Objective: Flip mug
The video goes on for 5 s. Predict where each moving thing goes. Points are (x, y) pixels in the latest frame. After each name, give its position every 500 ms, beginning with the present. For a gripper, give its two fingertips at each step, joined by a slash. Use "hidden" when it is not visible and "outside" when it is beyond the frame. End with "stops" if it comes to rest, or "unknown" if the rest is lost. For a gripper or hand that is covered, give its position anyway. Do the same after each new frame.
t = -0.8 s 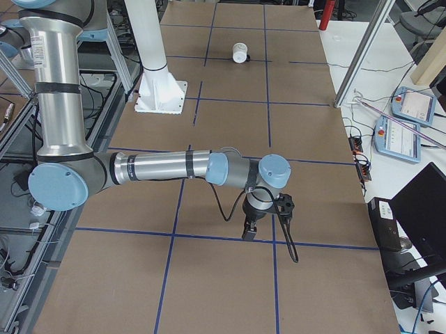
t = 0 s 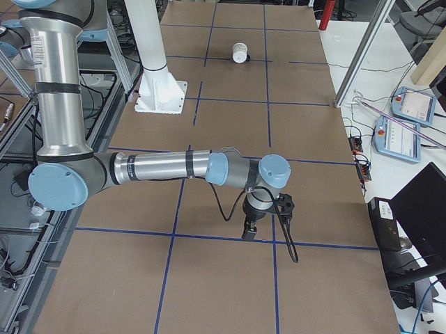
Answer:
white mug: (240, 53) (240, 53) (240, 53) (240, 53) (240, 53) (238, 53) (237, 53) (244, 55) (244, 67) (244, 79) (245, 90)
right gripper: outside outside (256, 36)/(255, 33) (252, 39)/(251, 36) (245, 43)/(245, 40) (238, 48)/(238, 45) (235, 50)/(234, 48) (243, 51)/(243, 49) (245, 65)/(245, 63) (247, 79)/(246, 76) (249, 92)/(248, 88)

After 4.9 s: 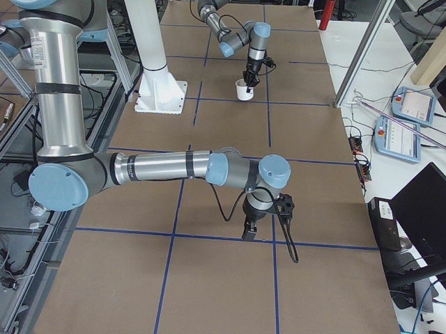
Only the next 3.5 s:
right gripper: (249, 92)/(248, 88) (250, 90)/(246, 87) (252, 87)/(244, 83) (255, 64)/(251, 61) (258, 39)/(258, 36) outside outside outside

